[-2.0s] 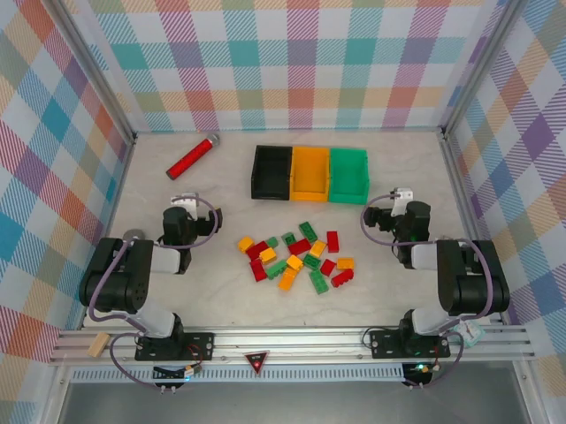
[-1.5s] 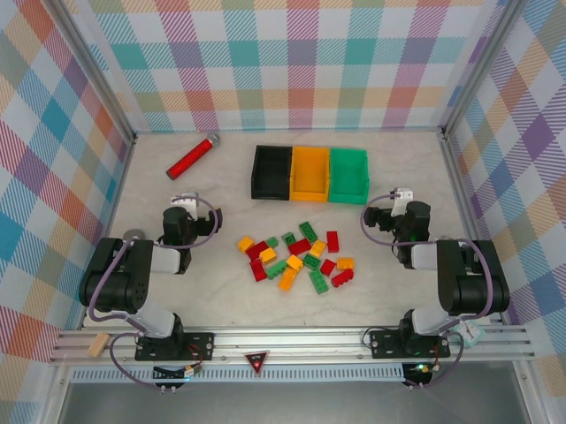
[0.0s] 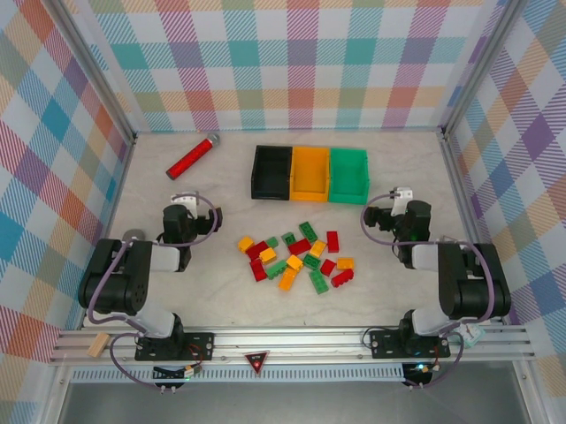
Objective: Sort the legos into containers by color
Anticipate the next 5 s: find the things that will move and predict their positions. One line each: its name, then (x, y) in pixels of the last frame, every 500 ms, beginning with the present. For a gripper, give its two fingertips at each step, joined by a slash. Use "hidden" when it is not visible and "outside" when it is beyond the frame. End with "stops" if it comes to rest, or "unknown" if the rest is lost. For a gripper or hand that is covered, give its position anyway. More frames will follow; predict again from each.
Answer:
small orange lego brick: (246, 244) (246, 244) (246, 244) (246, 244) hidden hidden (246, 244) (243, 245) (243, 246) (253, 213) (267, 184)
robot's left gripper: (186, 209)/(214, 209) (180, 193)/(209, 187) (217, 228)/(240, 218) (220, 242)/(245, 236) (228, 246)/(253, 243) (235, 250)/(258, 251) (236, 244)/(257, 245) (237, 243)/(251, 245) (240, 241)/(248, 242) (246, 219)/(254, 220) (268, 175)/(276, 175)
robot's right gripper: (369, 205)/(397, 204) (381, 185)/(411, 188) (354, 208)/(376, 217) (342, 212)/(365, 218) (342, 214)/(366, 219) stops

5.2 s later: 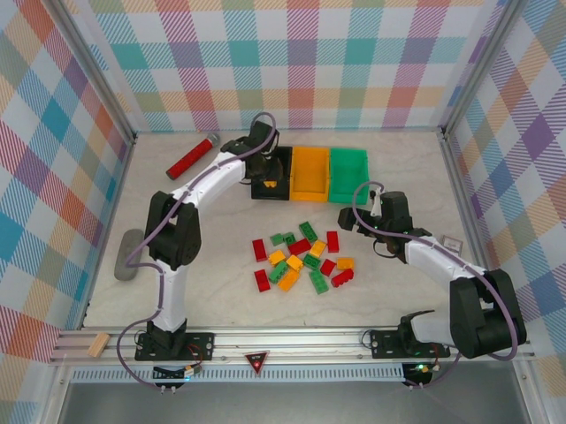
small orange lego brick: (271, 180) hidden hidden (271, 166) stops
long red lego brick: (333, 241) (333, 241) (333, 241) (333, 241) (333, 241) (333, 241) hidden (333, 241) (333, 236) (337, 217) (342, 196)
robot's left gripper: (265, 175)/(276, 174) (255, 176)/(283, 169) (250, 187)/(276, 168) (245, 190)/(267, 167) (233, 216)/(257, 197) (223, 223)/(248, 210) (224, 223)/(250, 216) (226, 219)/(252, 213) stops
robot's right gripper: (342, 216)/(367, 222) (341, 219)/(366, 224) (342, 221)/(368, 227) (331, 234)/(358, 239) (324, 247)/(351, 250) (327, 257)/(351, 257) (322, 244)/(340, 243) (325, 239)/(340, 238) (329, 237)/(336, 237) (312, 185)/(320, 185) (343, 168)/(350, 169)

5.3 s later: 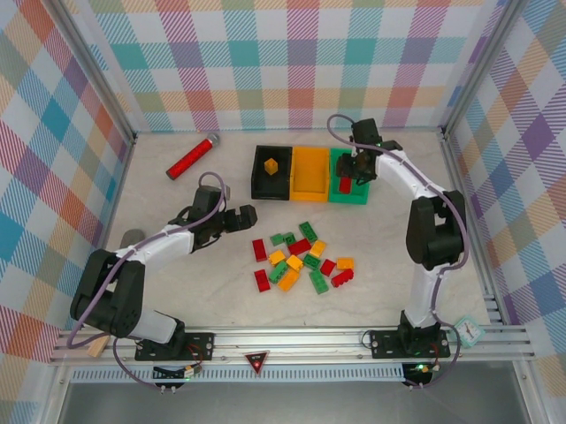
long green lego brick: (308, 231) (308, 231) (308, 231) (308, 231) (310, 231) hidden (307, 174) stops
robot's left gripper: (225, 221)/(251, 215) (223, 220)/(250, 214) (222, 217)/(248, 212) (223, 218)/(249, 213) (223, 220)/(250, 215) (228, 217)/(253, 213) (230, 218)/(255, 214) (230, 225)/(254, 220) (239, 242)/(265, 240) (244, 246)/(268, 246) (248, 249)/(268, 251)
robot's right gripper: (341, 171)/(356, 173) (318, 206)/(339, 203) (306, 232)/(323, 229) (298, 233)/(313, 230) (305, 232)/(313, 230) (296, 178)/(305, 177) (300, 192)/(317, 190) (316, 221)/(334, 217) (322, 228)/(340, 225) stops

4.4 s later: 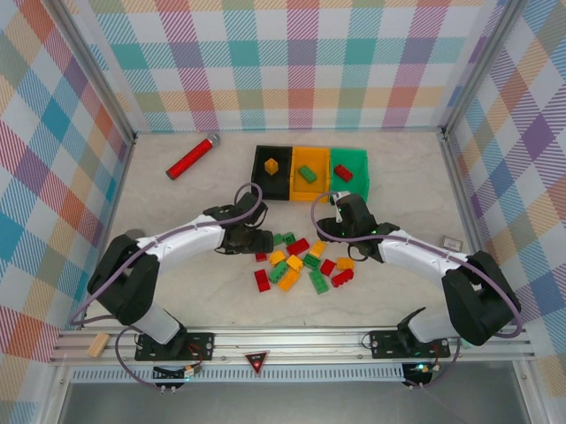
long red lego brick: (259, 250) (259, 250) (259, 250) (260, 245) (275, 219) (310, 186) (330, 187) (349, 188) stops
robot's left gripper: (241, 247)/(266, 247) (247, 249)/(268, 251) (253, 249)/(268, 250) (256, 248)/(263, 249) (271, 217)/(278, 217) (309, 185)/(316, 185) (347, 168)/(354, 167) (339, 173)/(357, 171) (288, 184)/(308, 182) (233, 212)/(256, 211) (218, 224)/(241, 222)
robot's right gripper: (321, 226)/(339, 223) (321, 226)/(339, 223) (321, 226)/(338, 222) (322, 225)/(340, 222) (328, 224)/(346, 222) (342, 219)/(362, 220) (345, 218)/(364, 220) (340, 220)/(359, 222) (334, 225)/(351, 226) (317, 228)/(334, 229) (316, 252)/(334, 250)

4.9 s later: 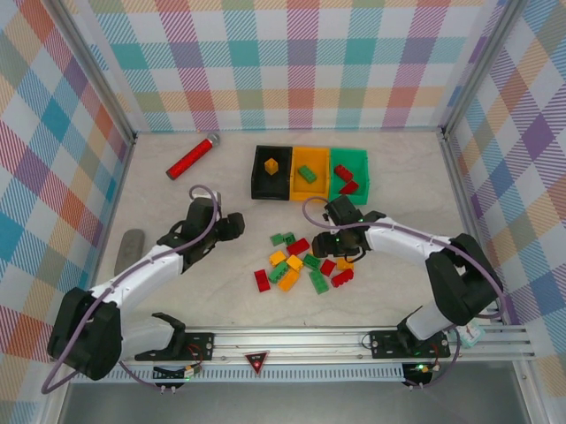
small orange lego brick: hidden (317, 248) hidden hidden hidden hidden (275, 182) stops
robot's left gripper: (215, 223)/(238, 220) (218, 225)/(241, 223) (220, 225)/(243, 224) (221, 226)/(244, 225) (222, 227)/(245, 226) (221, 228)/(245, 226) (231, 232)/(254, 231) (238, 234)/(260, 233) stops
robot's right gripper: (318, 251)/(336, 250) (310, 250)/(330, 248) (310, 250)/(329, 249) (313, 248)/(320, 247) (286, 201)/(293, 200) (264, 174)/(277, 171) (294, 219)/(309, 216) (304, 263)/(319, 256) (305, 269)/(319, 261) (306, 262)/(313, 257) (298, 205)/(307, 203)

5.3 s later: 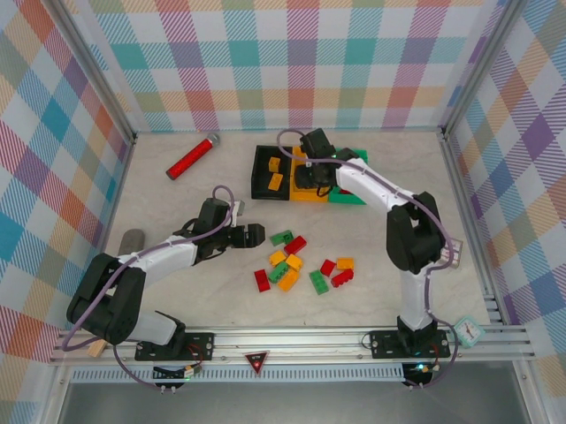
small green lego brick: (277, 239) (277, 239) hidden (277, 239) (277, 239) (276, 239) (276, 239) (293, 218) (310, 196) (317, 187) (317, 187)
robot's left gripper: (240, 234)/(262, 233) (241, 233)/(262, 233) (241, 233)/(262, 233) (229, 232)/(251, 227) (223, 232)/(246, 226) (224, 232)/(246, 226) (227, 231)/(248, 225) (232, 230)/(253, 225) (248, 236)/(268, 232) (272, 236)/(293, 242) (275, 240)/(295, 245)
robot's right gripper: (300, 181)/(311, 180) (299, 200)/(315, 198) (278, 244)/(293, 237) (267, 238)/(282, 230) (267, 244)/(281, 236) (268, 245)/(278, 239) (270, 237)/(278, 233) (301, 193)/(310, 191) (303, 189)/(318, 186) (316, 223)/(332, 220) (321, 230)/(336, 227)

